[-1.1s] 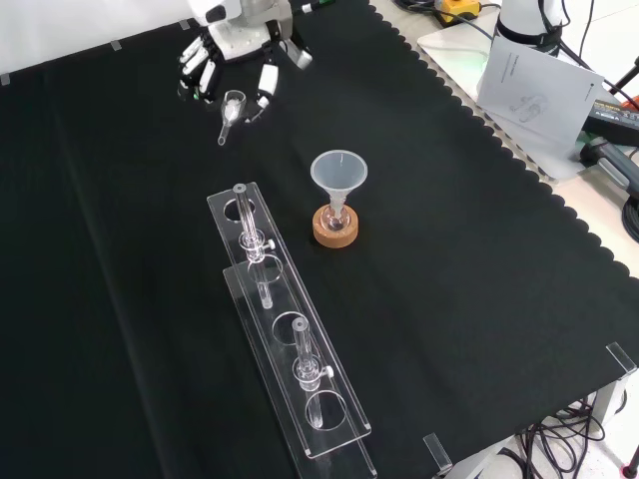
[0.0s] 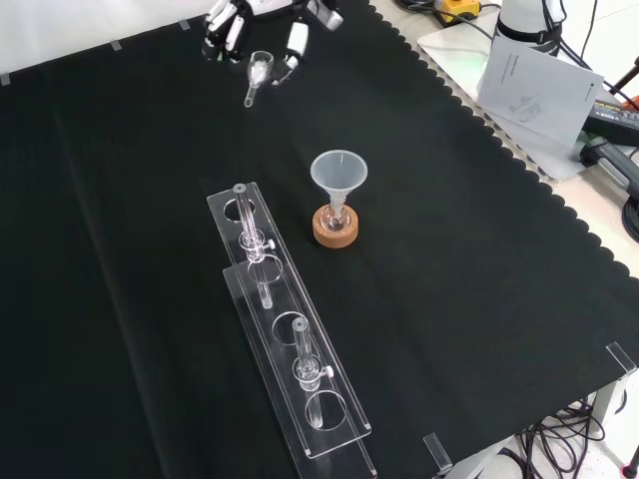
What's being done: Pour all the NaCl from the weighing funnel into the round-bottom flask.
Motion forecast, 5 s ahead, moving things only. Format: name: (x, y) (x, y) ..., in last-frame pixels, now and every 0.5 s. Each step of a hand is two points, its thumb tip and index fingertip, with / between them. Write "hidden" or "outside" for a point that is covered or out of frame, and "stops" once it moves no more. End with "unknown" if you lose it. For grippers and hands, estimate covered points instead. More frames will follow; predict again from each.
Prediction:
glass weighing funnel: (258, 74) (297, 77) (320, 89) (328, 102) (331, 112) (334, 118) (334, 118) (335, 119) (337, 120) stops
five-fingered robot hand: (274, 83)/(239, 62) (312, 85)/(278, 68) (335, 94)/(300, 81) (343, 107)/(308, 95) (347, 116)/(312, 105) (351, 123)/(316, 112) (351, 123)/(315, 113) (351, 123)/(316, 114) (353, 125)/(317, 116) stops

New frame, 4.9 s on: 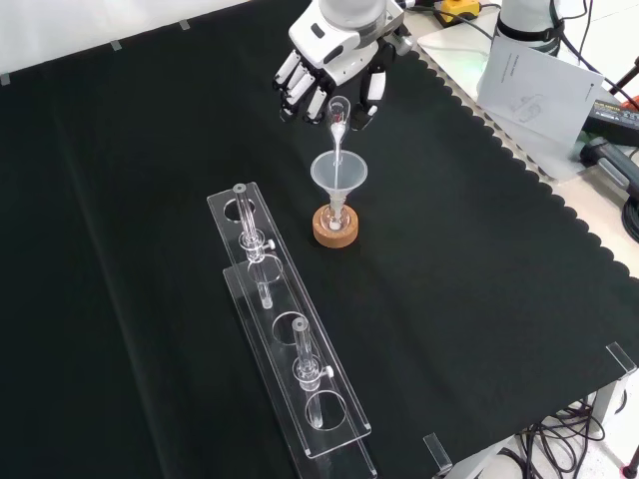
glass weighing funnel: (338, 124) (338, 123) (339, 121) (339, 121) (339, 119) (339, 119) (339, 119) (339, 120) (334, 115) (329, 108) (324, 102)
five-fingered robot hand: (354, 128)/(318, 120) (354, 127)/(318, 120) (355, 125)/(319, 118) (355, 125)/(319, 118) (355, 123)/(319, 117) (355, 123)/(319, 117) (355, 123)/(319, 118) (355, 124)/(319, 119) (350, 119)/(315, 112) (345, 114)/(310, 104) (340, 108)/(305, 95)

